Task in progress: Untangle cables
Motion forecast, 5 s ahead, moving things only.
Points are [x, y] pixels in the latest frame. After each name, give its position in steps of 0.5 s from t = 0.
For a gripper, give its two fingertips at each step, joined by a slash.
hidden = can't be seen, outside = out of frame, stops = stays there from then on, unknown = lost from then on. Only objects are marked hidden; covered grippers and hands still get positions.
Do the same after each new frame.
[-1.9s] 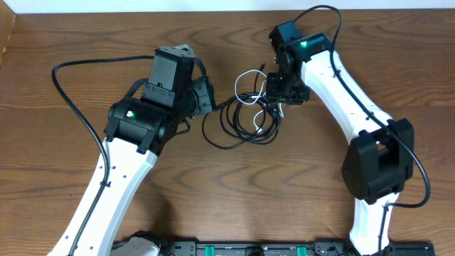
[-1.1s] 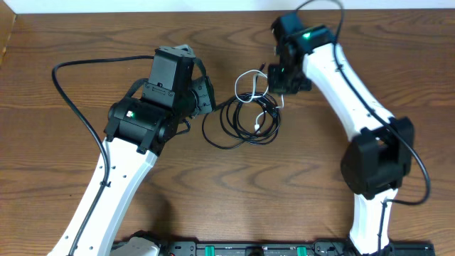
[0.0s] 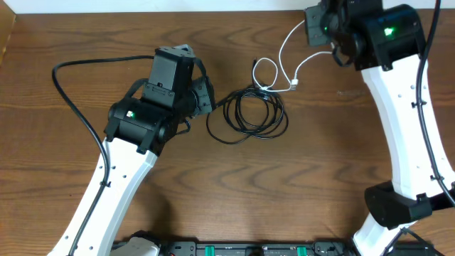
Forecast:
white cable: [286, 67] [445, 78] [445, 32] [441, 37] [436, 42] [434, 46] hidden hidden [434, 46] stops
long black cable: [251, 112] [251, 112] [251, 112] [251, 112] [251, 112] [254, 110] [267, 99] [280, 88] [290, 91] [286, 86] [288, 85]
short black cable: [255, 110] [255, 110] [255, 110] [255, 110] [255, 110] [258, 109] [272, 106] [286, 103] [295, 113] [286, 106] [280, 104]
robot's left gripper: [191, 92]/[212, 88] [192, 91]/[213, 87] [197, 87]/[217, 83] [198, 88]/[218, 84] [187, 89]/[206, 83] [173, 88]/[192, 82] [173, 88]/[192, 82] [173, 88]/[192, 82] [203, 76]/[219, 77] [260, 96]/[273, 99] [274, 104]/[284, 108]
robot's right gripper: [328, 16]/[328, 16] outside outside [440, 8]/outside [335, 37]/[357, 42] [274, 107]/[283, 105] [272, 102]/[272, 102] [281, 43]/[281, 43] [296, 17]/[296, 17] [308, 16]/[308, 16] [310, 19]/[310, 19]

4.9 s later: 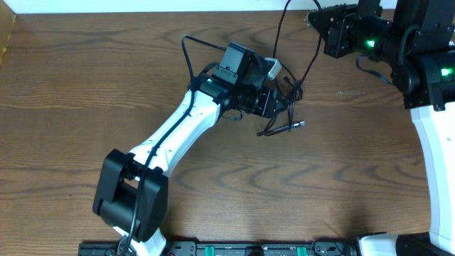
long black cable: [289, 87] [284, 79] [278, 72] [270, 68] [254, 79] [237, 89] [229, 100] [231, 106] stops
short black cable: [286, 107] [259, 94] [231, 81] [207, 72] [192, 78] [178, 83] [170, 90] [171, 96] stops
robot's left gripper: [274, 103]/[286, 107] [272, 108]/[273, 108] [209, 72]/[211, 72] [147, 60]/[148, 60] [105, 63]/[106, 63] [102, 62]/[103, 61] [156, 61]/[157, 61] [160, 63]/[161, 63] stops
robot's right gripper: [310, 18]/[310, 18] [321, 22]/[321, 22] [405, 38]/[405, 38] [388, 61]/[388, 61] [390, 62]/[390, 62] [378, 60]/[378, 60] [336, 62]/[351, 63] [279, 67]/[295, 60] [216, 72]/[236, 63] [189, 90]/[206, 82] [191, 86]/[198, 83]

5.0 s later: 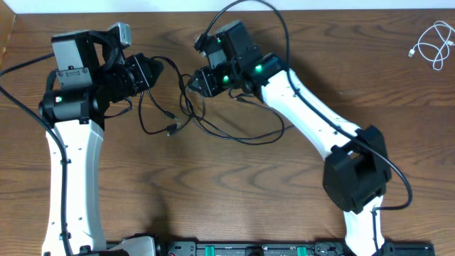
long black cable: [231, 108] [239, 91] [259, 82] [267, 92] [274, 100] [276, 103] [284, 110] stops
short black cable: [172, 95] [188, 73] [224, 63] [232, 68] [238, 73] [240, 81] [247, 96] [235, 95] [226, 96] [224, 96] [222, 97]
robot's left gripper: [160, 65]/[161, 65] [157, 69]/[158, 68] [146, 71]/[147, 71] [129, 73]/[130, 72] [122, 76]/[123, 75] [113, 95]/[120, 91] [111, 100]/[132, 89] [146, 73]/[168, 69] [183, 62]/[207, 63] [208, 60]/[219, 67] [212, 61]/[217, 66]
robot's right gripper: [191, 86]/[198, 83] [233, 55]/[233, 55] [319, 42]/[319, 42] [370, 49]/[370, 49] [338, 48]/[338, 48] [325, 41]/[326, 40] [298, 41]/[298, 41] [251, 52]/[251, 52] [231, 66]/[231, 66] [226, 70]/[226, 70] [226, 71]/[226, 71]

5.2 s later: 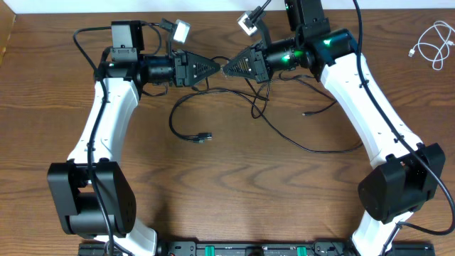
long black cable: [283, 111] [283, 111] [283, 111] [283, 110] [283, 108] [288, 103] [294, 96] [298, 89] [301, 81] [300, 83] [299, 86]
short black cable: [222, 97] [217, 92] [203, 73] [191, 63] [188, 59] [190, 48] [171, 46] [135, 51] [100, 56] [107, 61] [117, 64]
robot's left gripper: [215, 64]/[218, 67] [206, 55]/[207, 55] [186, 17]/[186, 17] outside outside outside outside outside outside outside [43, 1]/[44, 0]
robot's right gripper: [225, 70]/[225, 70] [233, 62]/[240, 59] [258, 51]/[277, 52] [230, 73]/[247, 70] [218, 84]/[229, 83] [232, 93]/[232, 93] [309, 54]/[309, 54] [325, 70]/[325, 70] [334, 70]/[334, 70] [294, 68]/[309, 68] [261, 54]/[281, 50]

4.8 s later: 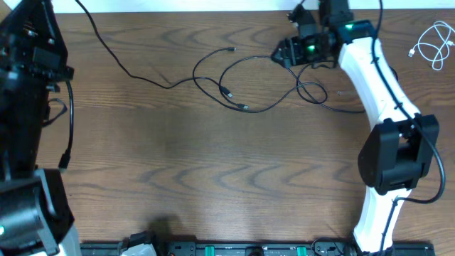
short black cable: [117, 64] [117, 65] [117, 67] [117, 68] [119, 65] [123, 54] [146, 49] [180, 54] [214, 59] [219, 62] [217, 66]
robot's left gripper: outside [46, 6]/[48, 5] [53, 10]/[54, 10] [55, 12]/[56, 12] [61, 14]/[62, 14] [70, 17]/[71, 17] [101, 16]/[102, 16] [174, 40]/[175, 39] [199, 79]/[200, 79] [218, 85]/[219, 85] [218, 84]/[219, 84]
robot's right gripper: [272, 56]/[290, 53] [224, 59]/[243, 53] [169, 90]/[187, 85] [167, 106]/[177, 90] [155, 110]/[159, 91] [157, 98]/[157, 98] [192, 27]/[192, 27] [228, 56]/[228, 56] [239, 50]/[239, 50] [221, 39]/[221, 39] [217, 41]/[219, 39]

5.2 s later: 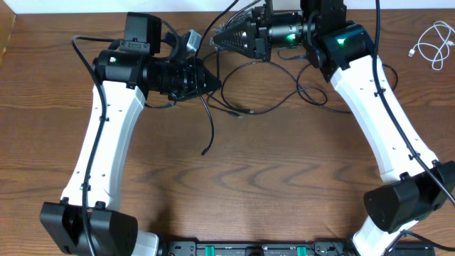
short black cable: [217, 68] [217, 70] [217, 73] [217, 73] [217, 65] [219, 63] [229, 53] [306, 68] [384, 83] [435, 98] [445, 110]
robot's left gripper: [219, 85]/[220, 84] [222, 85]/[223, 84] [230, 88]/[230, 88] [231, 88]/[232, 87] [226, 87]/[233, 85] [224, 87]/[232, 84] [218, 82]/[226, 80] [199, 80]/[209, 77] [189, 79]/[199, 76] stops
robot's right gripper: [215, 41]/[217, 37] [199, 45]/[201, 37] [184, 38]/[185, 35] [190, 33]/[190, 33] [190, 33]/[190, 33] [191, 33]/[191, 33] [206, 22]/[206, 22] [259, 3]/[259, 3] outside outside outside

